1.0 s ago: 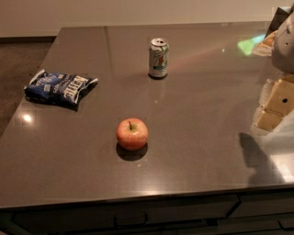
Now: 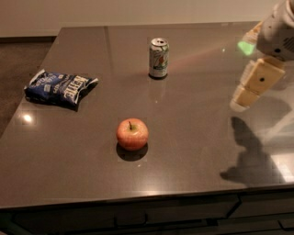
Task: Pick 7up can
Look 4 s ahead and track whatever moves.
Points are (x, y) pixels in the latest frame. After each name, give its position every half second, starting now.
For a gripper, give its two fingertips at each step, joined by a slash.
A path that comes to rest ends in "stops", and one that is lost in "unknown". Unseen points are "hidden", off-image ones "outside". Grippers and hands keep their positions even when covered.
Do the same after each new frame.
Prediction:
7up can: (158, 58) (158, 58) (158, 58) (158, 58) (158, 58) (159, 58) (160, 56) (162, 49) (162, 38)
robot gripper: (237, 107)/(244, 40) (206, 80)/(223, 47) (185, 68)/(203, 46) (171, 66)/(191, 46) (158, 63)/(179, 45) (150, 60)/(168, 45) (154, 56)/(162, 48) (156, 50)/(164, 42) (158, 39)/(166, 30)

